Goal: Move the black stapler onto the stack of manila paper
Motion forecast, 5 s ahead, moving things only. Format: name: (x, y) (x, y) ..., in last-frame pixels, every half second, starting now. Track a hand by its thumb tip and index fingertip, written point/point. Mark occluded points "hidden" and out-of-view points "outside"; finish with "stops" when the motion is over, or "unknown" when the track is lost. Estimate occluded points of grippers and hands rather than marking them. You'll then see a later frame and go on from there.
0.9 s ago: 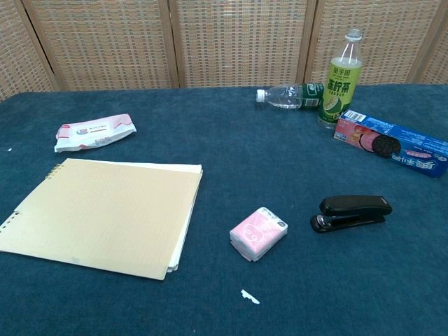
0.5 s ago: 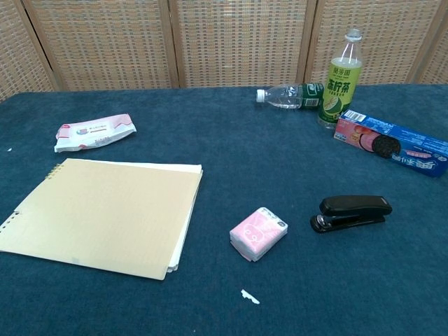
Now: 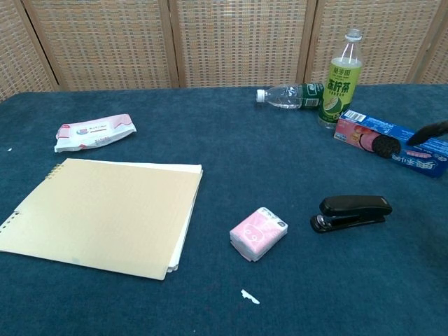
black stapler: (351, 213) (352, 213) (353, 215) (341, 179) (306, 165) (277, 178) (270, 183) stops
right robot hand: (447, 207)/(408, 144) (379, 228)/(346, 188) (355, 227)/(343, 202) (340, 191)/(333, 165) (303, 176)/(298, 151) (275, 188)/(269, 165) (276, 190)/(257, 145) (314, 167)/(281, 100) outside outside outside
left robot hand: outside outside outside outside outside outside outside outside outside (144, 144)/(181, 68) (211, 169)/(238, 112)

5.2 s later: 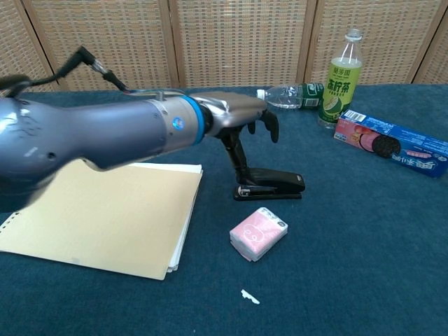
black stapler: (269, 184) (269, 184) (269, 184) (268, 184) (264, 173) (244, 132) (168, 136) (108, 171) (106, 189) (111, 191) (111, 191)
left robot hand: (255, 185)/(275, 141) (269, 202)/(279, 168) (270, 205)/(277, 173) (270, 206)/(273, 174) (267, 190)/(269, 163) (249, 148)/(249, 120) (175, 152)/(176, 123) (115, 186)/(119, 158) (106, 202)/(123, 162) (101, 202)/(136, 144) outside

